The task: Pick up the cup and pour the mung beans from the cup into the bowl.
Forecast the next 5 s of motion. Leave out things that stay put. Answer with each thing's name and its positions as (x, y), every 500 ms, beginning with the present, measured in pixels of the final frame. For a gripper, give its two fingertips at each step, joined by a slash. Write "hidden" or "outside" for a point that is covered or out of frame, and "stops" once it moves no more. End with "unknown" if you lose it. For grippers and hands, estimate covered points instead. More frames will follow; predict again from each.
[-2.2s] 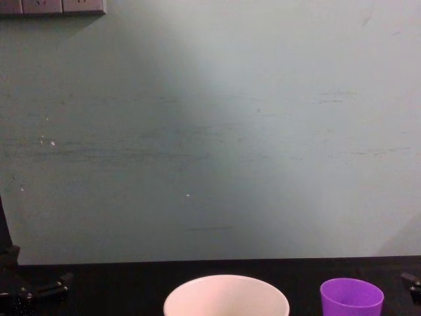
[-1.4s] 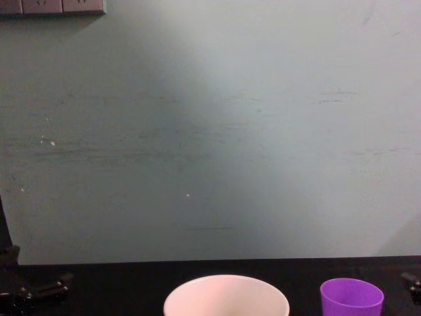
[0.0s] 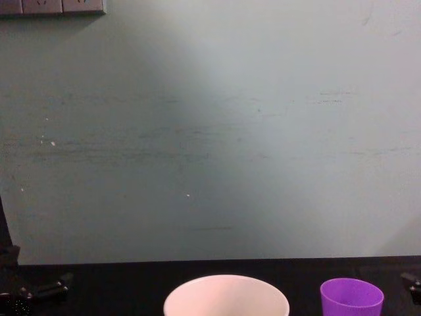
purple plastic cup: (351, 315) (351, 315) (351, 315) (351, 315) (351, 315) (351, 315) (350, 312) (350, 293) (351, 259) stops
right gripper: (404, 278)/(420, 254) (410, 302)/(420, 280) outside (340, 315)/(388, 304) (322, 315)/(372, 299) (318, 315)/(368, 302) (323, 313)/(364, 302) (324, 292)/(366, 276) (323, 253)/(367, 240) stops

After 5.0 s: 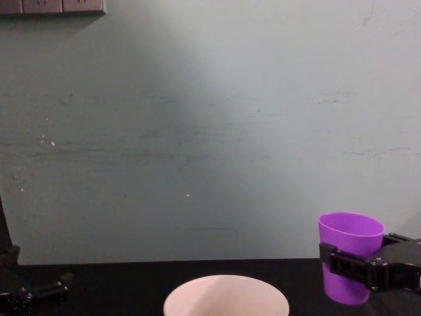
purple plastic cup: (350, 258) (350, 258) (350, 258) (350, 258) (350, 258) (350, 258) (348, 258) (328, 254) (303, 250) (283, 248) (269, 250)
right gripper: (322, 251)/(365, 239) (322, 251)/(365, 239) (322, 251)/(365, 239) (322, 251)/(365, 239) (322, 251)/(365, 239) (322, 251)/(365, 239) (320, 252)/(362, 238) (304, 260)/(338, 233) (284, 269)/(309, 227) (267, 275)/(284, 223) (256, 277)/(264, 223)

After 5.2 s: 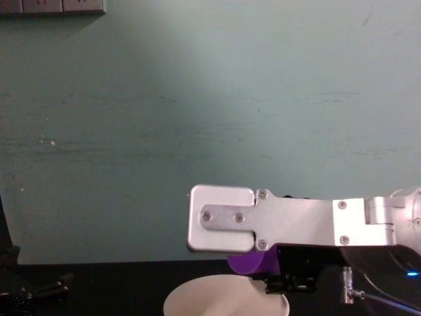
purple plastic cup: (263, 251) (258, 254) (254, 257) (250, 255) (246, 253) (244, 252) (246, 253) (249, 254) (253, 256) (258, 255) (259, 257)
right gripper: (252, 278)/(256, 223) (251, 284)/(246, 227) (249, 289)/(237, 231) (246, 287)/(233, 230) (243, 285)/(229, 228) (242, 284)/(227, 228) (244, 285)/(228, 230) (247, 286)/(231, 231) (253, 288)/(236, 234) (258, 287)/(240, 234) (260, 288)/(241, 236)

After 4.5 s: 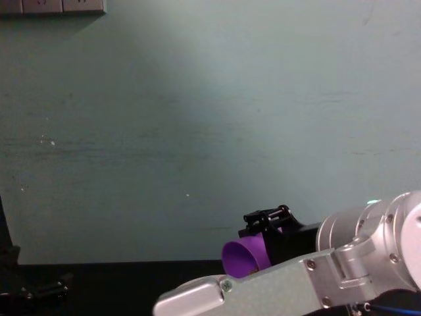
purple plastic cup: (258, 255) (259, 257) (260, 258) (261, 259) (261, 253) (256, 242) (304, 239) (342, 242) (344, 273) (346, 304) (345, 310)
mung beans: (255, 273) (256, 275) (252, 282) (248, 290) hidden hidden hidden hidden hidden hidden hidden
right gripper: (258, 287)/(240, 234) (260, 288)/(241, 236) (263, 288)/(239, 237) (266, 288)/(237, 238) (270, 283)/(232, 239) (261, 273)/(232, 223) (293, 258)/(302, 218) (319, 251)/(359, 221) (320, 277)/(361, 254) (321, 303)/(362, 288) (321, 270)/(367, 254)

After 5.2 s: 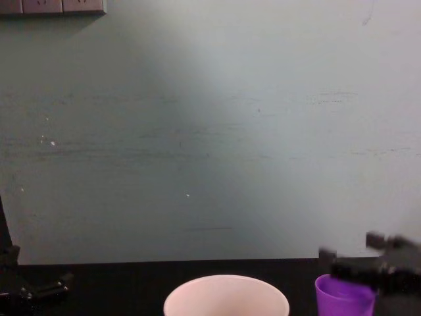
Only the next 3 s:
right gripper: (322, 257)/(369, 240) (362, 194)/(413, 178) (408, 221)/(420, 204) (411, 251)/(420, 231) (415, 280)/(420, 258) stops

